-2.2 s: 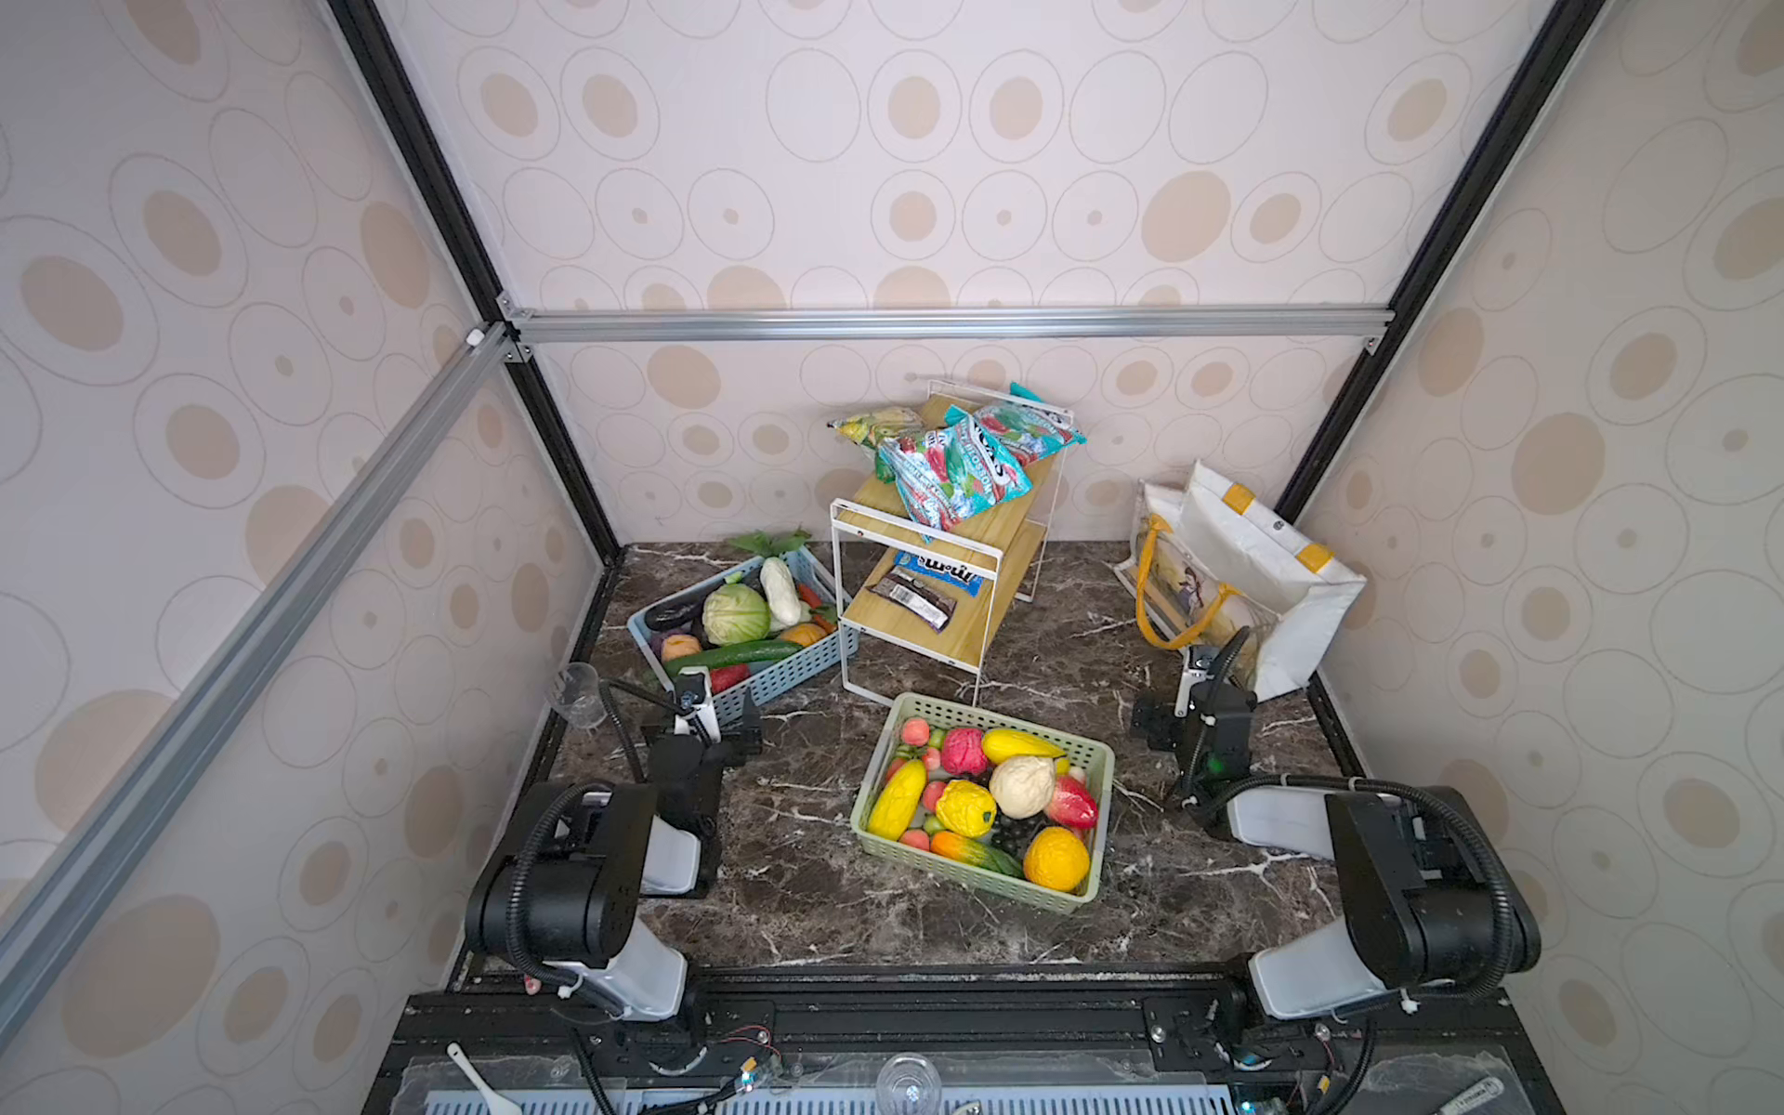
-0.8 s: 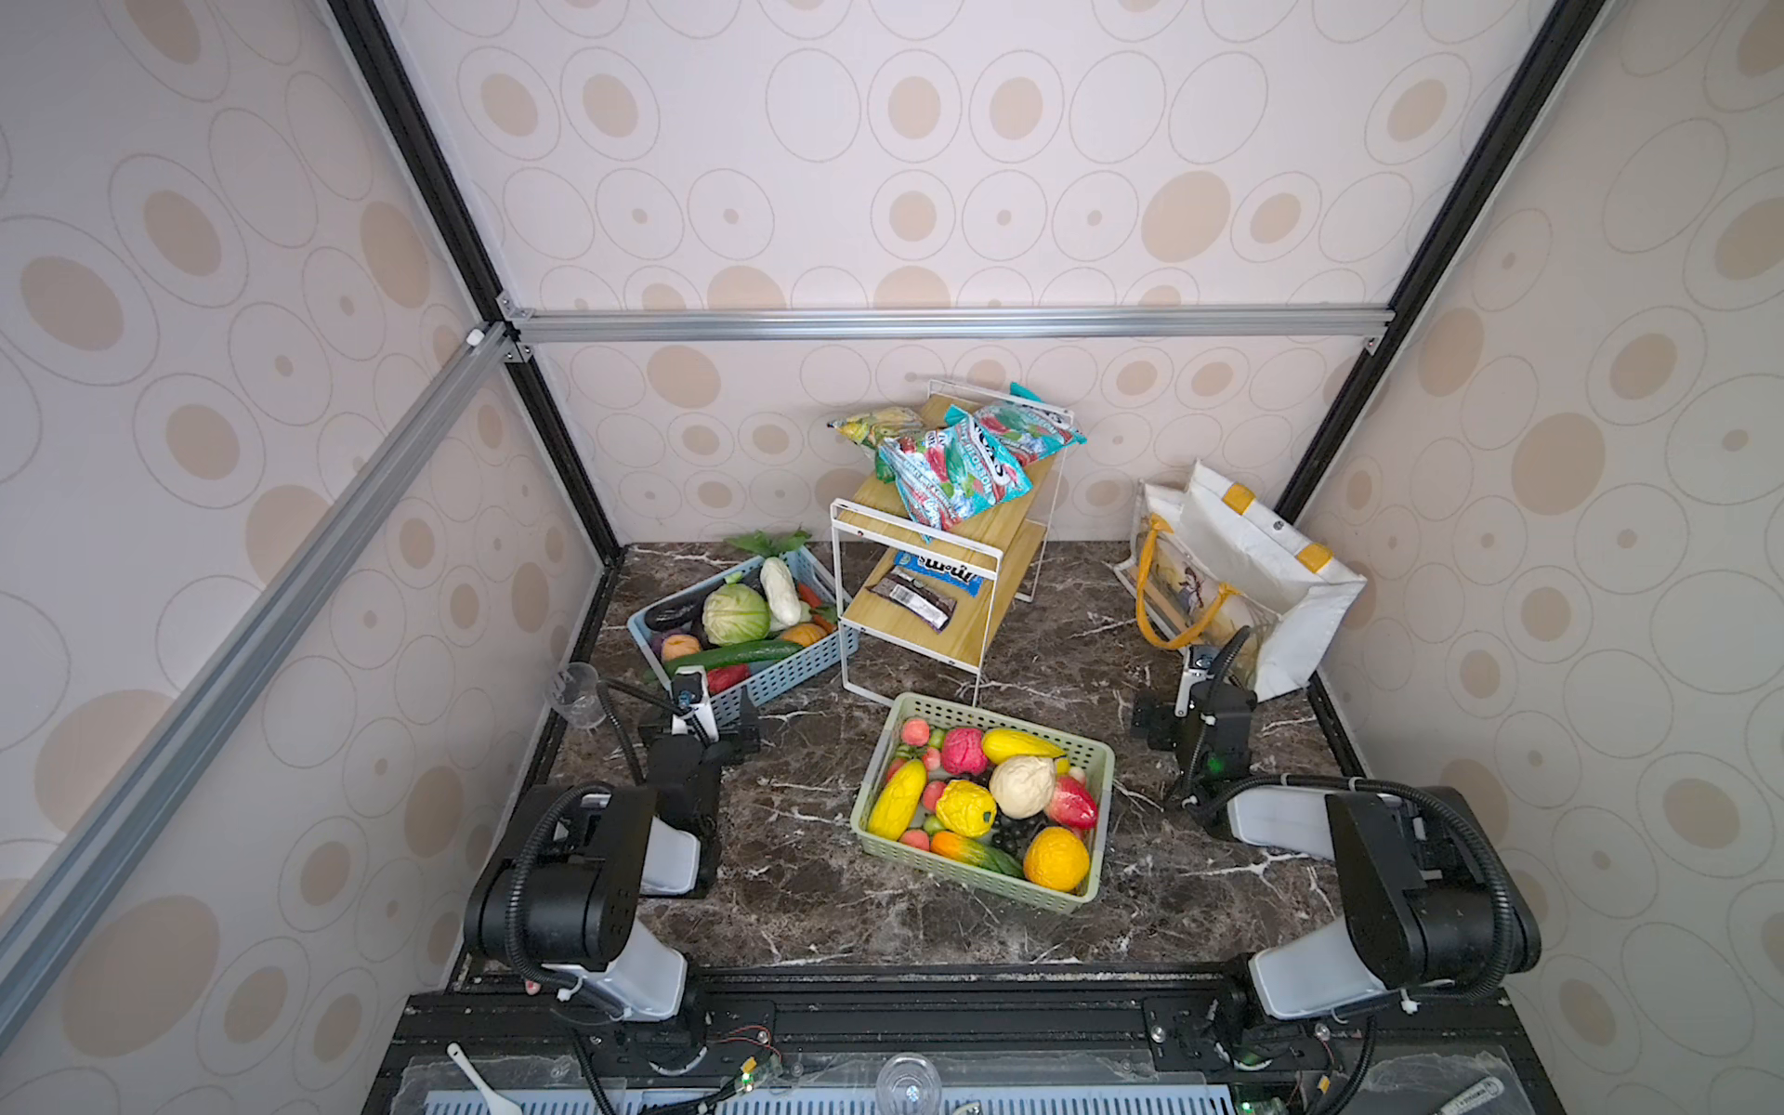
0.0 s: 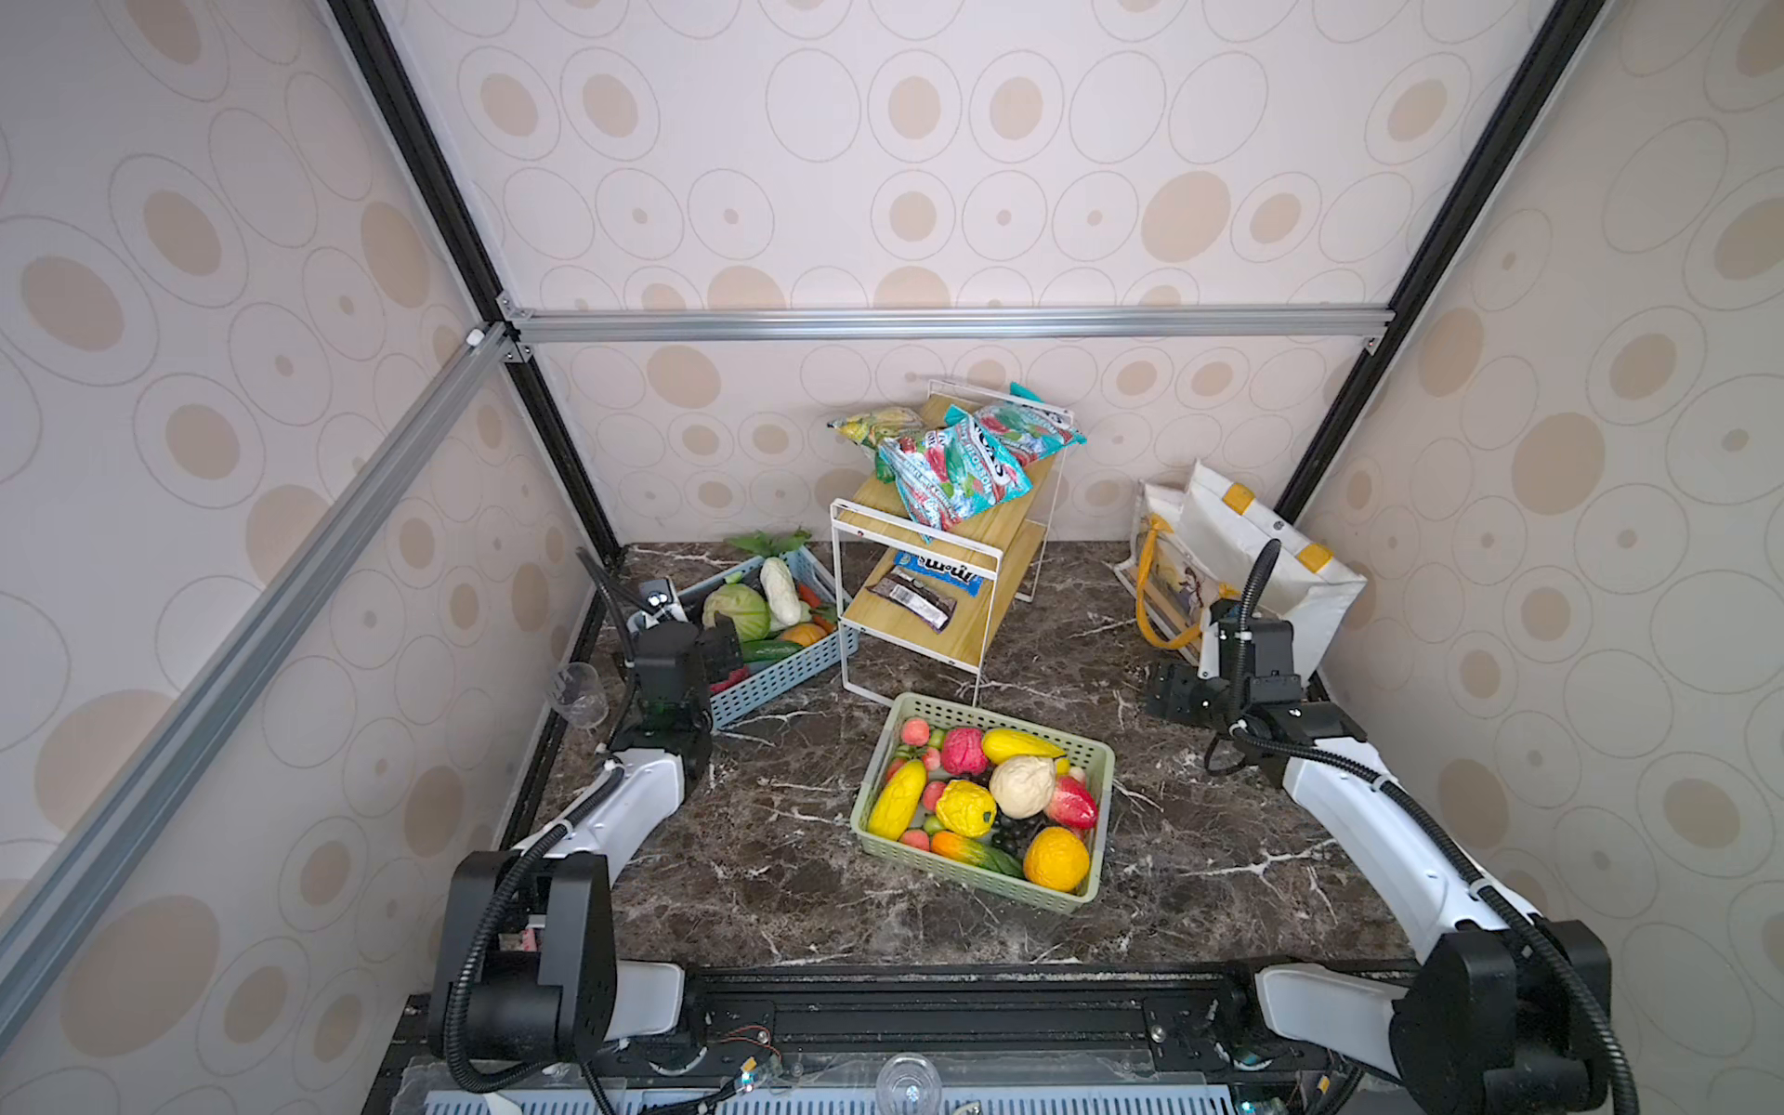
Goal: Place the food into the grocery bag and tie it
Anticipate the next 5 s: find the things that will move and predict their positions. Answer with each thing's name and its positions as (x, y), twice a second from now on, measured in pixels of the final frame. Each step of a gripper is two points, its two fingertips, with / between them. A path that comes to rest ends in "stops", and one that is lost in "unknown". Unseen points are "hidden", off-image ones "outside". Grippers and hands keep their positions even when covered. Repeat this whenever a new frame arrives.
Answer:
green fruit basket: (984, 800) (984, 800) (984, 800) (957, 800) (937, 800) stops
white tote bag with yellow handles: (1240, 585) (1240, 585) (1240, 585) (1240, 585) (1240, 585) (1240, 585) (1240, 588) (1239, 594) (1228, 617) (1208, 679) (1218, 705)
cream-colored pear: (1023, 786) (1023, 786) (1023, 786) (993, 783) (970, 780) stops
round orange: (1056, 859) (1056, 859) (1056, 859) (1036, 851) (1020, 845) stops
round yellow fruit: (967, 808) (967, 808) (967, 808) (940, 812) (920, 814) stops
robot's left gripper: (646, 633)/(718, 615) (754, 684)/(824, 677) (823, 722)/(883, 723) (826, 742)/(879, 741) (797, 730)/(854, 724) (790, 720)/(848, 713) (799, 708)/(857, 702) stops
robot's right gripper: (1150, 682)/(1208, 693) (1111, 765)/(1146, 774) (1094, 792)/(1110, 798) (1055, 783)/(1068, 788) (1046, 739)/(1088, 747) (1156, 594)/(1223, 587) (1193, 588)/(1254, 571) (1201, 589)/(1224, 582) (1192, 607)/(1197, 605) (1178, 673)/(1183, 672) (1159, 716)/(1170, 717)

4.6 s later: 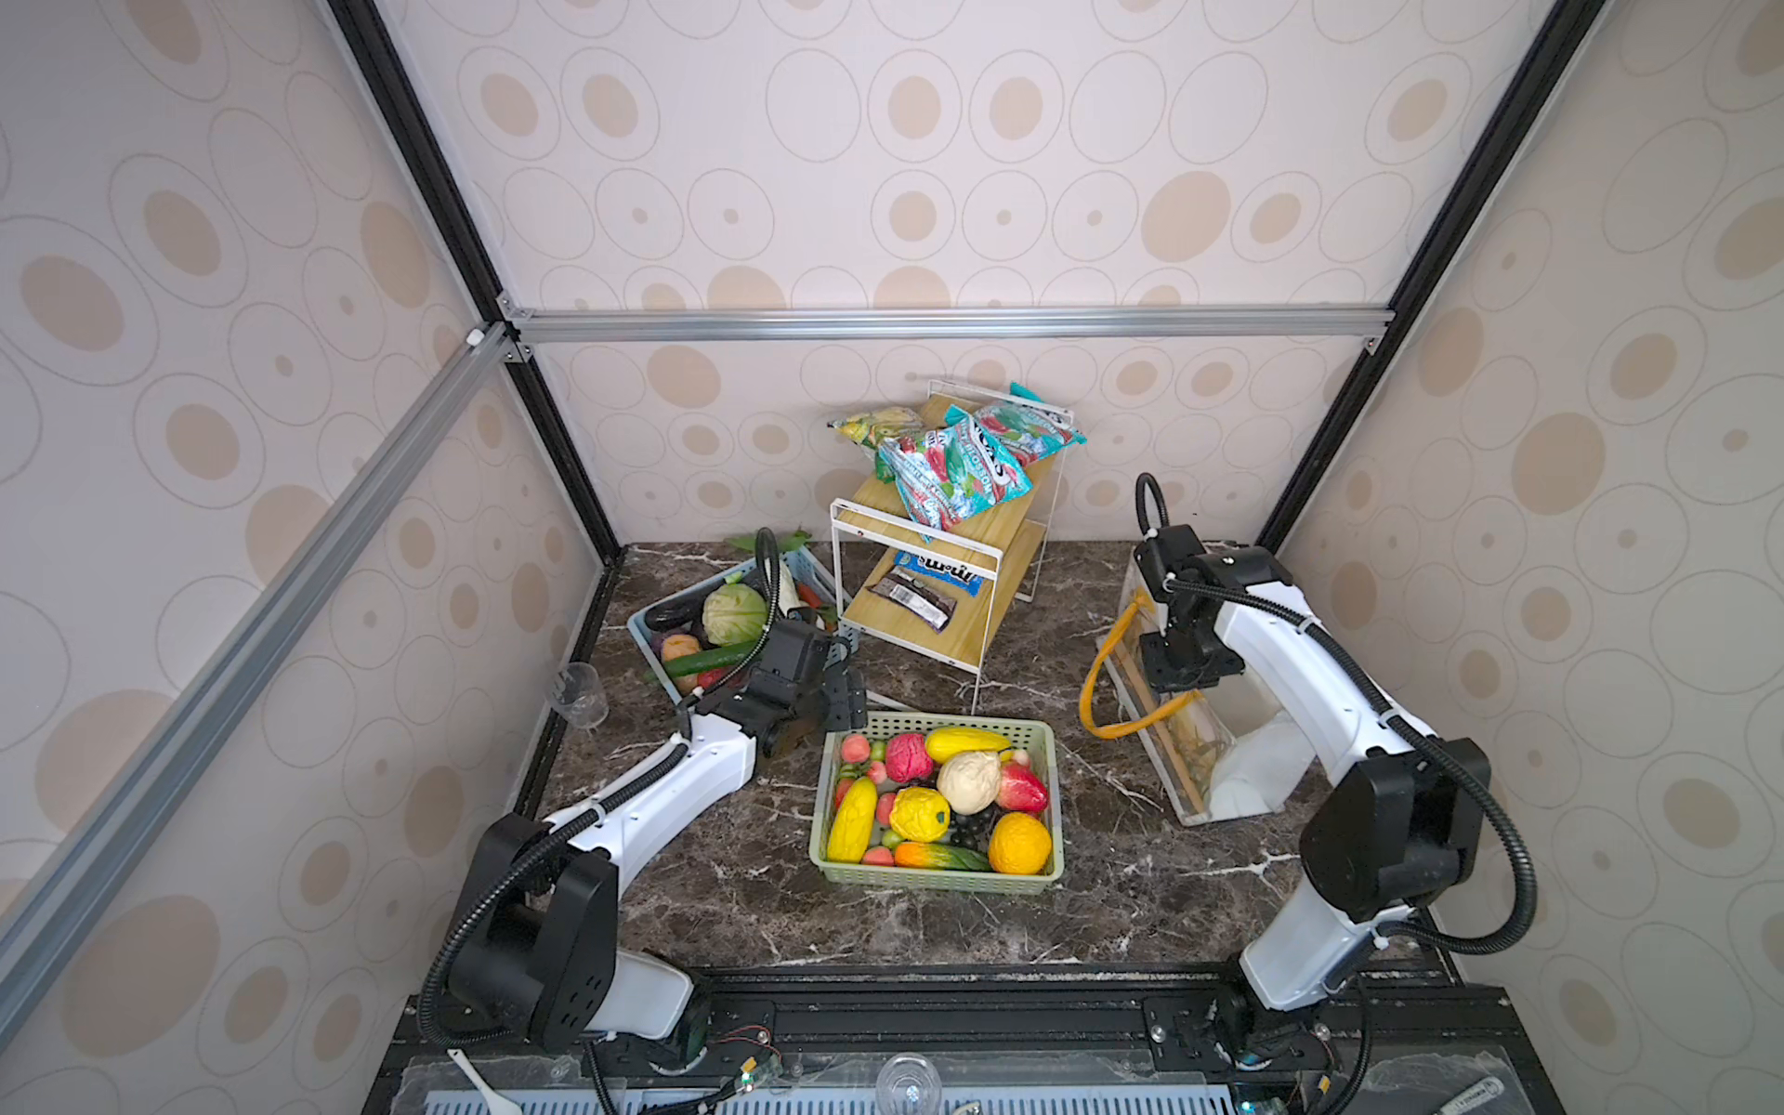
cream-colored pear: (970, 780) (970, 780) (970, 780) (970, 780) (970, 780) (970, 780) (970, 780) (970, 780) (970, 772) (1010, 730) (1062, 693)
robot's right gripper: (1182, 686)/(1188, 685) (1150, 715)/(1160, 716) (1130, 701)/(1163, 706) (1130, 681)/(1192, 686) (1000, 748)/(1061, 733) (954, 778)/(1019, 766) (941, 789)/(1004, 777) (942, 784)/(993, 775) (950, 777)/(1000, 768) (972, 742)/(1022, 731) (1062, 687)/(1114, 684)

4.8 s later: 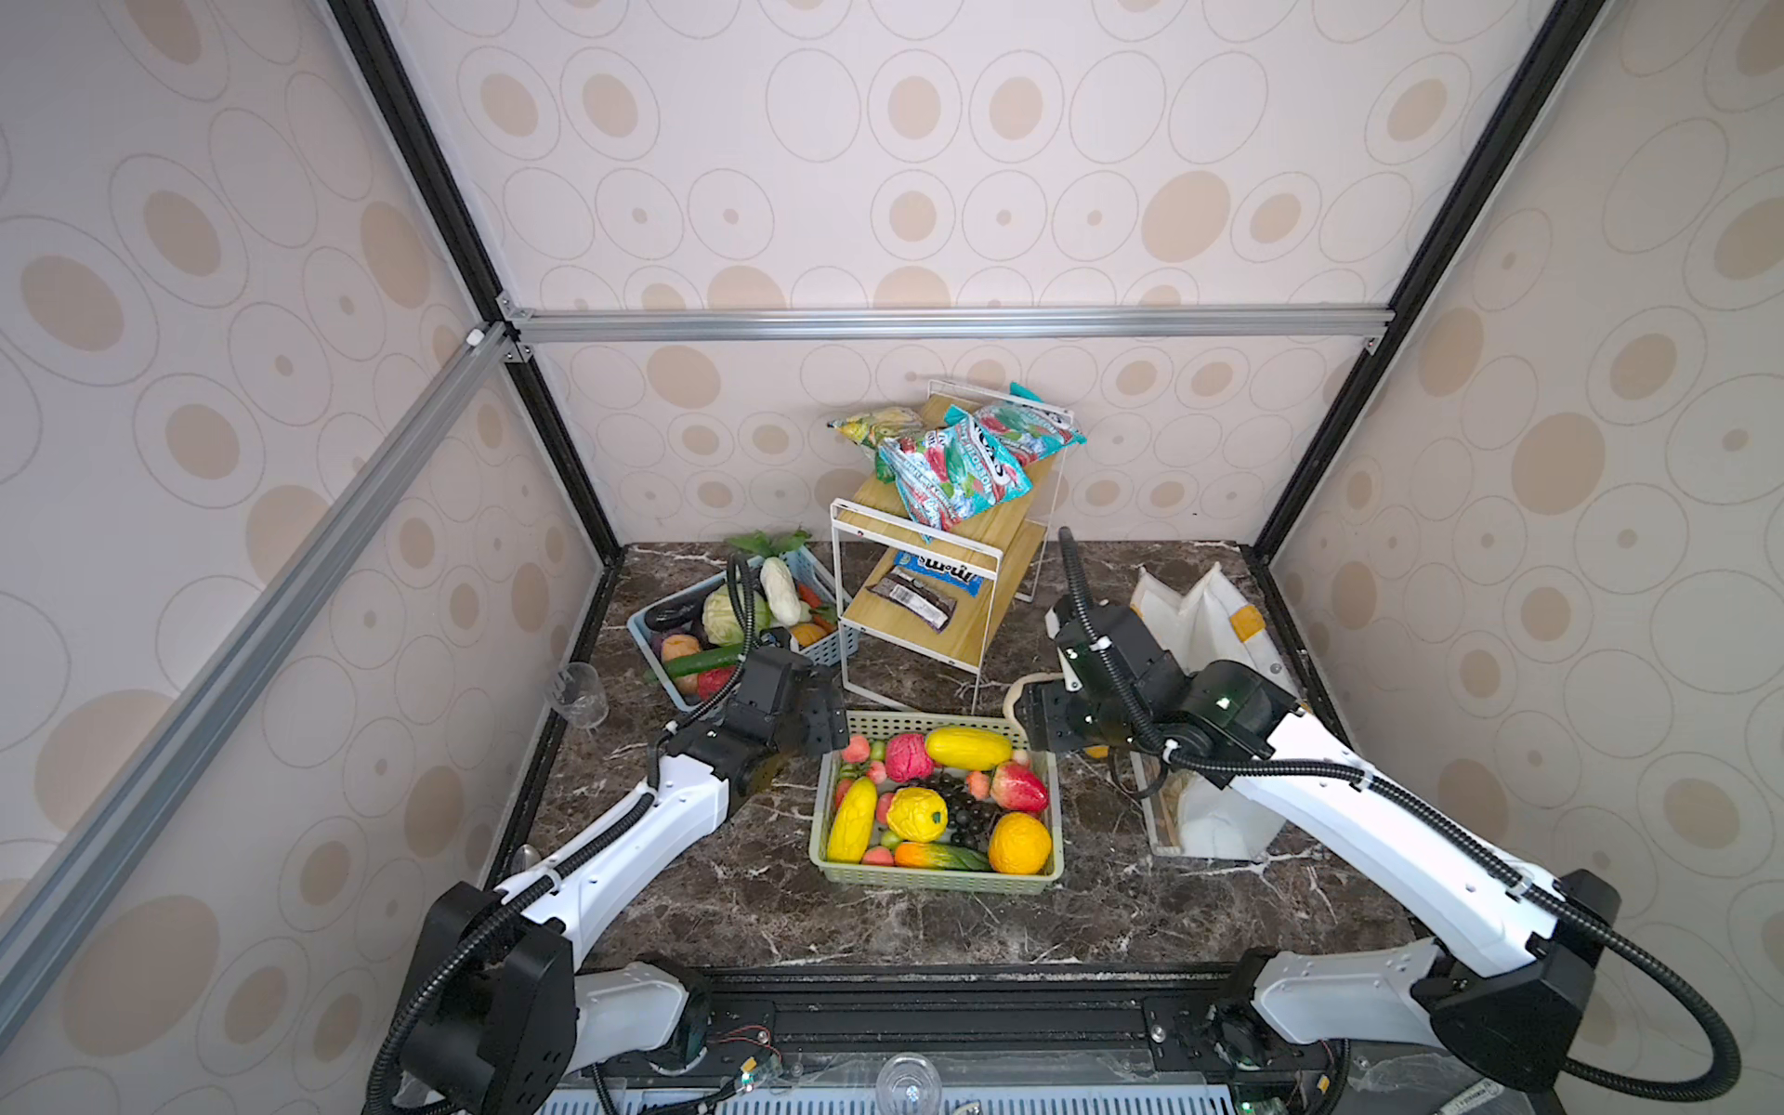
cream-colored pear: (1034, 705) (1104, 675) (1173, 645) (1196, 638) (1185, 651) (1173, 666) (1163, 680) (1162, 687) (1167, 688) (1168, 689) hidden
robot's right gripper: (1024, 708)/(1075, 700) (1097, 667)/(1149, 669) (1167, 628)/(1218, 643) (1182, 627)/(1229, 646) (1165, 643)/(1211, 660) (1153, 658)/(1197, 673) (1142, 674)/(1185, 688) (1145, 682)/(1190, 697) (1136, 689)/(1190, 706) (1145, 656)/(1207, 675) (1158, 612)/(1219, 632)

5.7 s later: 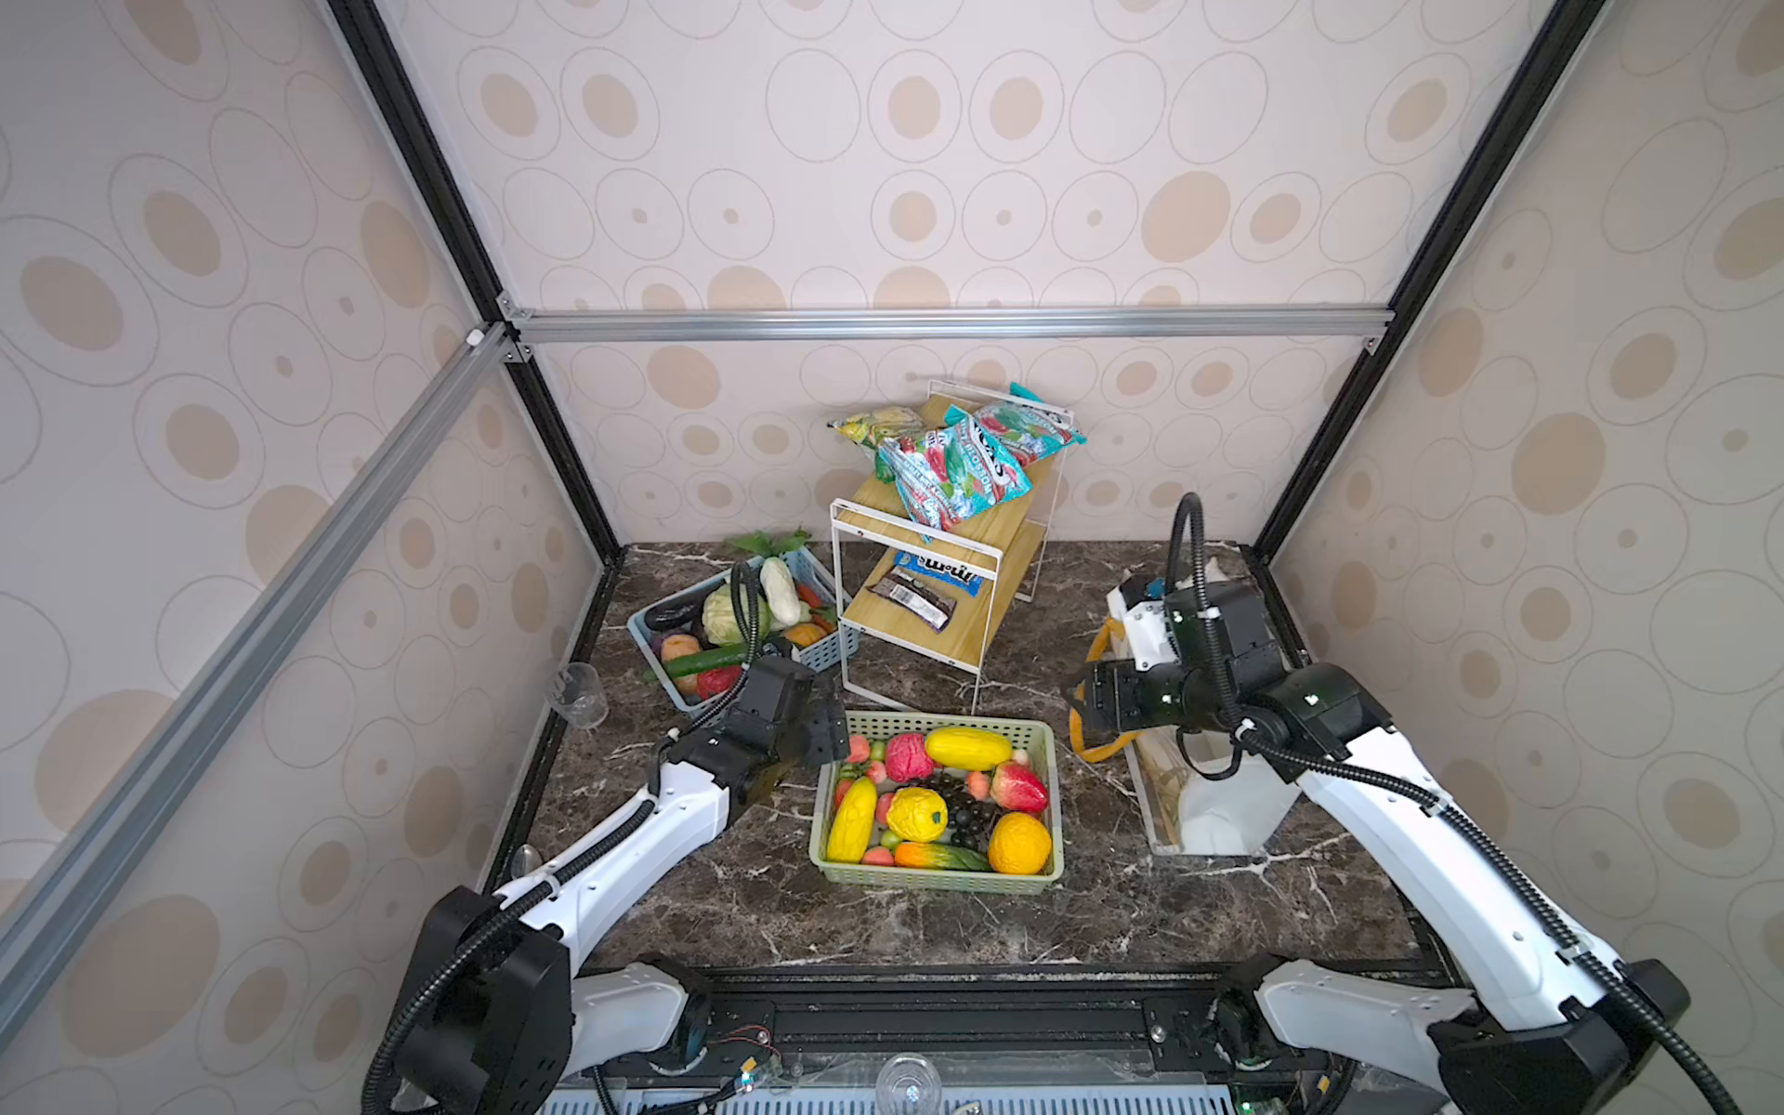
round orange: (1020, 845) (1020, 845) (1020, 845) (1020, 845) (1020, 845) (1017, 836) (1006, 798) (1022, 752) (1082, 691) (1133, 652) (1161, 640)
robot's right gripper: (1061, 693)/(1111, 687) (1013, 799)/(1066, 775) (992, 838)/(1046, 810) (992, 846)/(1047, 818) (993, 845)/(1039, 822) (993, 835)/(1036, 814) (977, 794)/(1022, 775) (988, 748)/(1034, 731) (1066, 683)/(1114, 677) (1125, 635)/(1174, 639) (1143, 624)/(1190, 633)

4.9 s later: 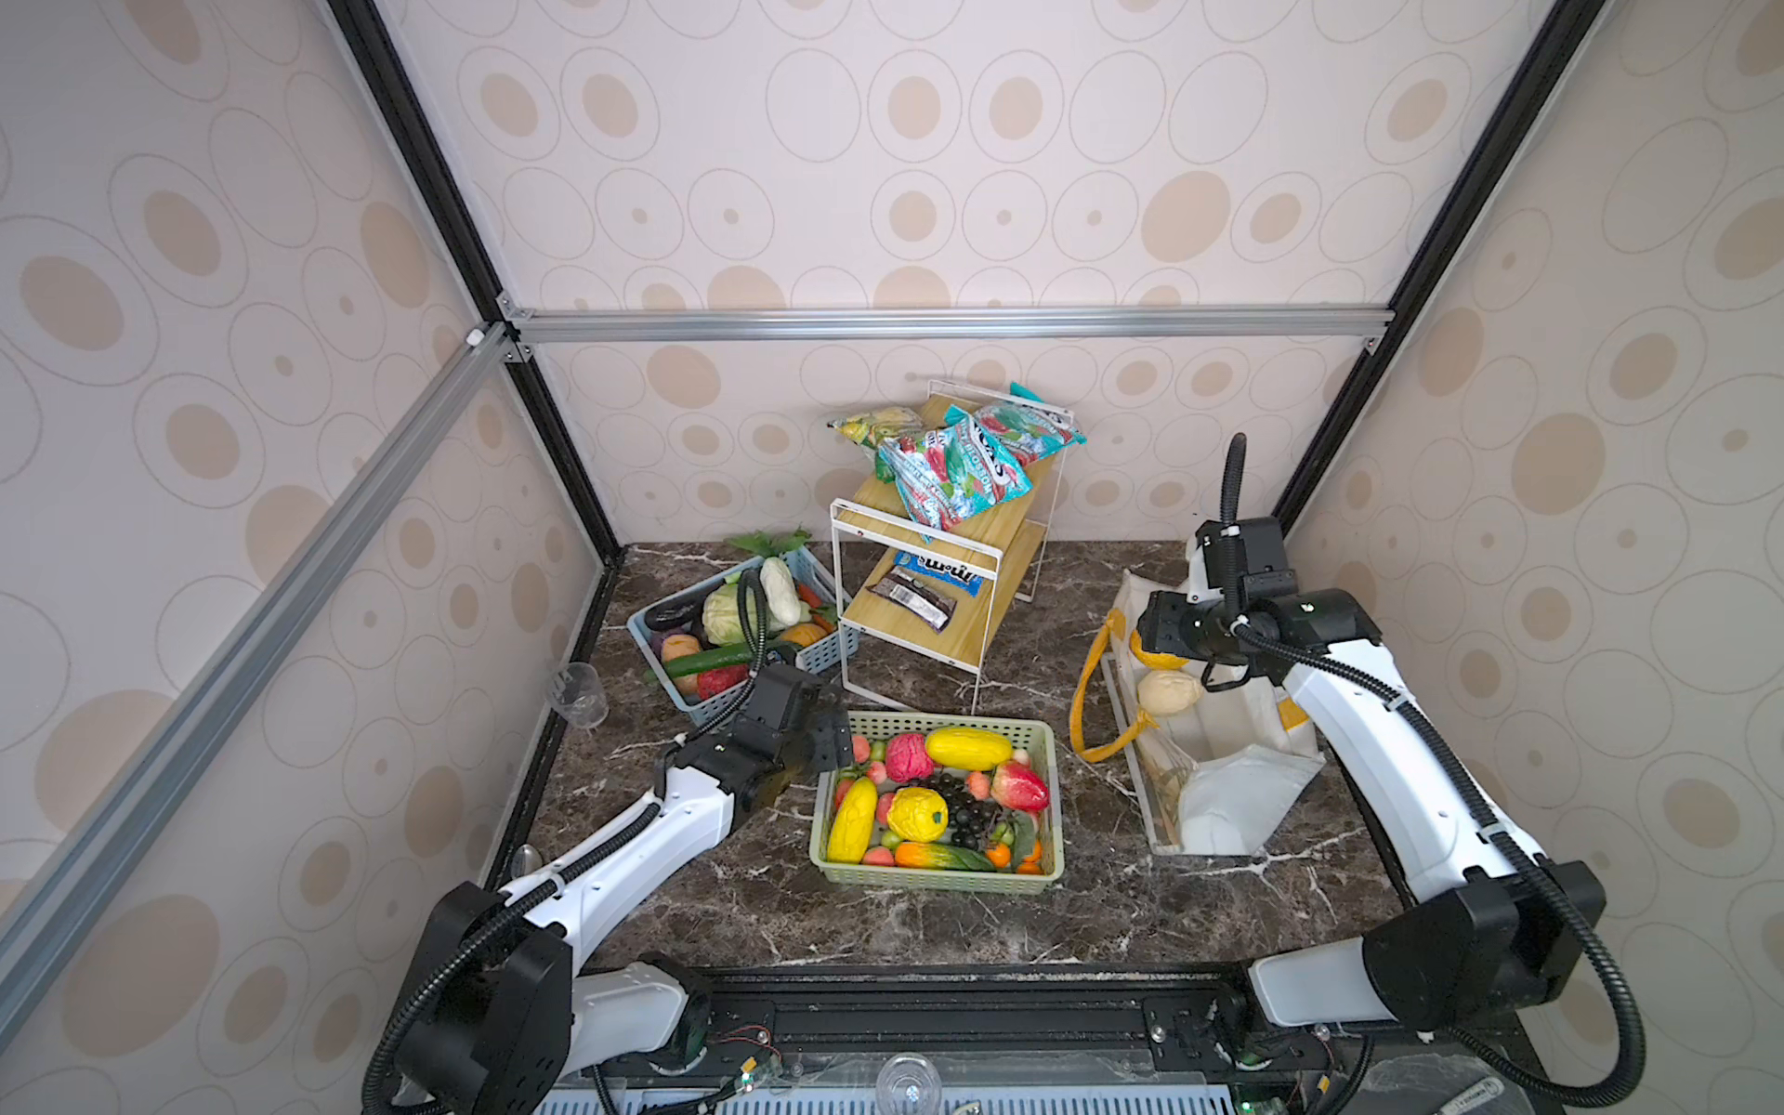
round orange: (1160, 638) (1163, 648) (1164, 659) (1159, 669) (1162, 678) (1196, 736) hidden hidden hidden hidden hidden
robot's right gripper: (1143, 625)/(1190, 633) (1147, 636)/(1191, 647) (1148, 648)/(1192, 658) (1144, 656)/(1188, 665) (1138, 653)/(1188, 665) (1137, 666)/(1200, 681) (1152, 607)/(1219, 622) (1068, 664)/(1117, 659) (1006, 737)/(1042, 725) (952, 777)/(987, 762) (929, 797)/(965, 780)

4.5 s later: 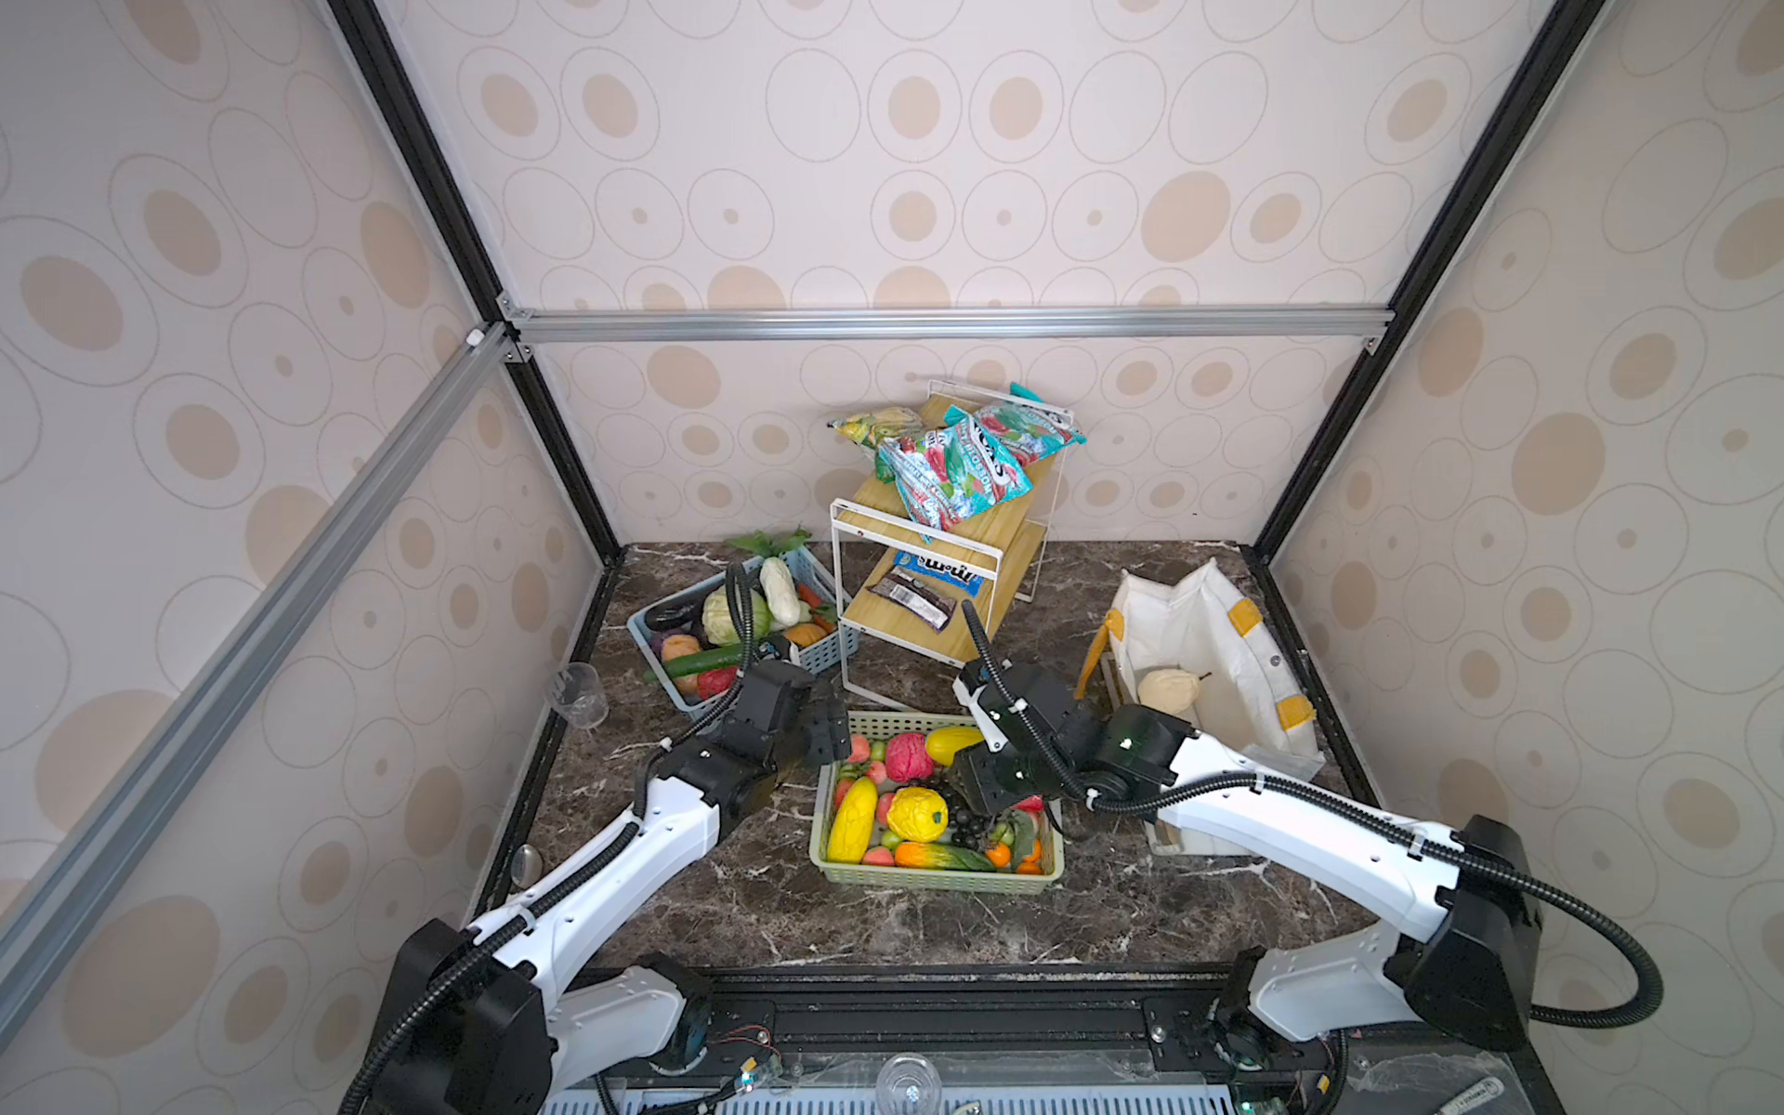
round yellow fruit: (917, 814) (917, 814) (917, 814) (917, 814) (917, 814) (932, 805) (951, 794) (978, 764) (1022, 723) (1067, 682) (1099, 651)
robot's left gripper: (785, 723)/(846, 716) (785, 725)/(846, 717) (788, 736)/(847, 729) (789, 738)/(848, 730) (815, 739)/(868, 735) (846, 756)/(893, 761) (865, 771)/(910, 780) stops
robot's right gripper: (950, 778)/(984, 763) (927, 799)/(964, 781) (905, 820)/(955, 796) (903, 827)/(949, 805) (906, 826)/(943, 809) (923, 821)/(960, 805) (946, 807)/(984, 791) (976, 773)/(1015, 758) (1021, 733)/(1062, 723) (1067, 691)/(1109, 685) (1098, 659)/(1141, 656)

